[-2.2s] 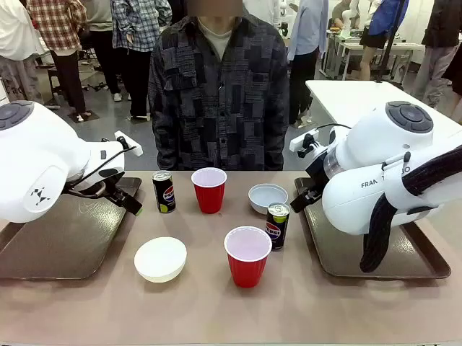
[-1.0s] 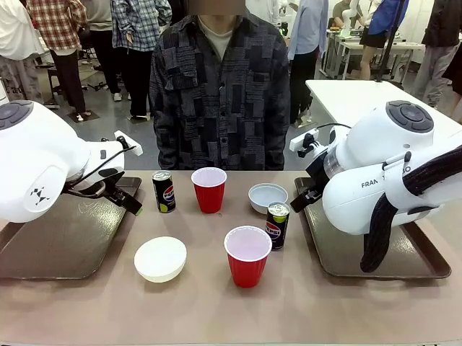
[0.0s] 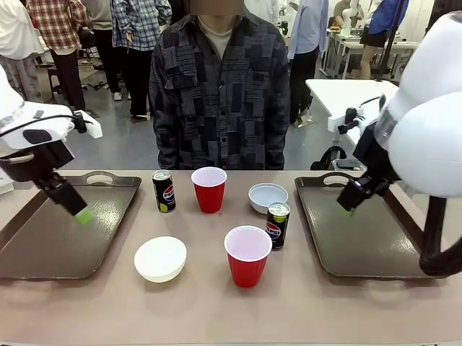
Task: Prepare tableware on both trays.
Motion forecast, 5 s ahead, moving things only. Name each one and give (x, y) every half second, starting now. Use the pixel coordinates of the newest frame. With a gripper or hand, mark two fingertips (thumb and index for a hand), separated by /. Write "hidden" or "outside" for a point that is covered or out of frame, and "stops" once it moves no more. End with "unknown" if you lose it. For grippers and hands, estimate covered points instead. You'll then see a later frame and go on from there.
hand on the left: outside outside outside outside outside outside outside (171, 161)/(161, 169) (172, 170)/(147, 184) (176, 181)/(160, 191) (175, 180)/(161, 190)
robot's left gripper: (83, 222)/(61, 203) (75, 225)/(53, 207) (70, 210)/(55, 206) outside outside outside stops
robot's right gripper: (381, 196)/(349, 214) (390, 199)/(357, 218) (402, 211)/(372, 211) outside outside outside outside outside outside (452, 173)/(418, 148) (352, 190)/(313, 184)

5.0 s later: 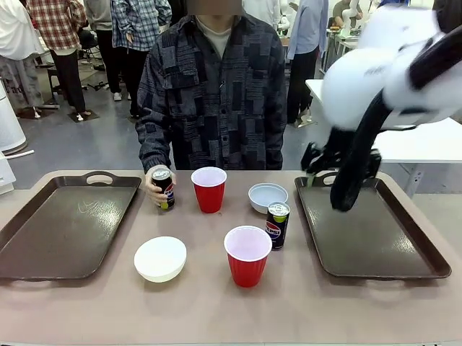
black Pepsi can: (163, 190) (119, 179) (75, 189) (66, 196) stops
light blue bowl: (268, 198) (268, 198) (268, 198) (268, 198) (268, 198) (268, 198) (268, 198) (267, 198) (268, 193) (282, 185) (341, 189)
hand on the left: (175, 180)/(161, 190) (133, 174)/(113, 177) (88, 188)/(61, 188) (86, 184)/(60, 182) outside outside outside outside outside outside outside
hand on the right: outside outside outside outside outside outside outside outside outside (251, 161)/(249, 166) (220, 175)/(225, 185)
robot's right gripper: (352, 190)/(313, 184) (334, 194)/(298, 195) (333, 193)/(297, 194) (294, 184)/(263, 183) (298, 176)/(268, 172) (298, 179)/(269, 176) (295, 192)/(275, 190) (286, 198)/(280, 197) (284, 197)/(283, 197) (294, 176)/(293, 176) (362, 182)/(361, 182)

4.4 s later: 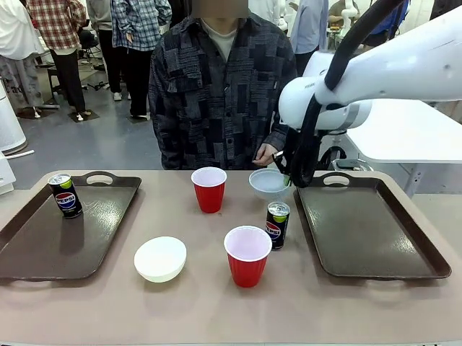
light blue bowl: (270, 185) (329, 189) (367, 193) (369, 197) (366, 205) (373, 214) (386, 223) (393, 230) (377, 226) (360, 223) (359, 226)
red plastic cup: (209, 190) (208, 190) (209, 186) (216, 125) (223, 75) (257, 98) (308, 149) (348, 190) stops
hand on the right: (257, 158)/(253, 162) (226, 172)/(230, 182) (209, 177)/(217, 191) (228, 122)/(213, 141) (242, 82)/(209, 93) (265, 106)/(248, 110) (300, 152)/(312, 156) (328, 189)/(364, 192) outside outside outside
robot's right gripper: (289, 183)/(288, 183) (345, 175)/(344, 175) (395, 200)/(393, 200) (391, 200)/(389, 200) (385, 207)/(384, 207) (386, 214)/(384, 214) (396, 224)/(395, 224) (421, 234)/(419, 234) (398, 225)/(396, 225) (381, 226)/(378, 225) (384, 226)/(373, 224)

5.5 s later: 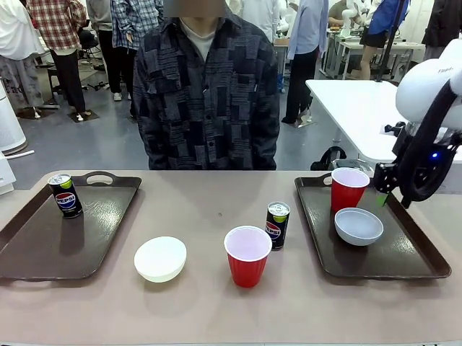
red plastic cup: (248, 256) (248, 256) (248, 256) (248, 256) (248, 256) (248, 256) (248, 256) (248, 253) (228, 232) (160, 168) (170, 104)
hand on the left: outside outside outside (189, 163)/(182, 170) (213, 165)/(209, 181) (245, 220)/(219, 251) (250, 227)/(228, 260) (253, 231)/(234, 266) (231, 213)/(214, 246) (166, 156)/(145, 178) (170, 101)/(169, 113)
robot's left gripper: outside outside outside outside outside (27, 163)/outside (74, 196)/(36, 192) (99, 209)/(59, 202) (99, 210)/(59, 202) (116, 220)/(78, 216) (89, 231)/(49, 219)
robot's right gripper: (407, 207)/(377, 204) (421, 196)/(383, 194) (421, 198)/(383, 196) (417, 205)/(381, 200) (447, 200)/(428, 170) outside outside stops

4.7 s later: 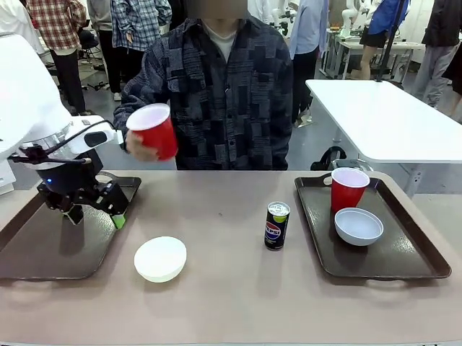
red plastic cup: (154, 132) (181, 85) (180, 76) (133, 136) (100, 180) hidden hidden hidden hidden hidden hidden
white bowl: (160, 259) (160, 259) (160, 259) (160, 259) (160, 259) (160, 259) (160, 259) (160, 259) (153, 259) (150, 259) (117, 233)
hand on the left: (160, 124)/(142, 141) (176, 86)/(187, 95) (172, 78)/(185, 86) (138, 131)/(121, 139) (118, 178)/(87, 178) (117, 180)/(84, 182) outside outside outside outside outside
robot's left gripper: (120, 224)/(81, 221) (75, 236)/(35, 221) (79, 233)/(38, 220) (97, 238)/(57, 225) (142, 250)/(105, 238) (153, 249)/(118, 241) (155, 247)/(121, 241) (147, 257)/(124, 254) (139, 262)/(126, 260) (132, 259)/(131, 259) (106, 235)/(104, 235)

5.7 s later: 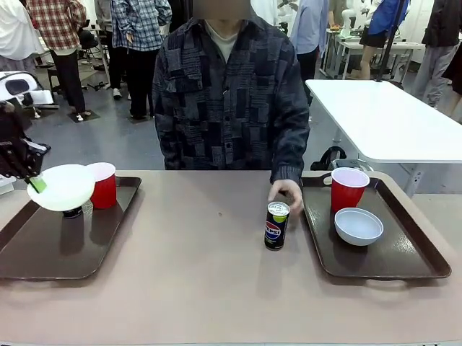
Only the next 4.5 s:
white bowl: (61, 187) (58, 184) (57, 195) (57, 218) (54, 231) (54, 240) (53, 242) stops
black Pepsi can: (276, 226) (276, 226) (275, 224) (262, 198) (220, 102) (244, 118) (280, 155) (318, 197) stops
hand on the right: (269, 202)/(292, 210) (266, 217)/(289, 224) (264, 221)/(286, 229) (254, 191)/(269, 205) (233, 96)/(209, 112) (254, 118)/(237, 127) (280, 154)/(282, 161) (306, 195)/(331, 200) outside outside
robot's left gripper: (41, 190)/(39, 190) (37, 186)/(35, 186) (38, 201)/(37, 201) (38, 222)/(36, 222) (34, 234)/(33, 235) (34, 245)/(31, 245) (44, 237)/(21, 237) (42, 217)/(3, 216) (34, 203)/outside (35, 205)/outside

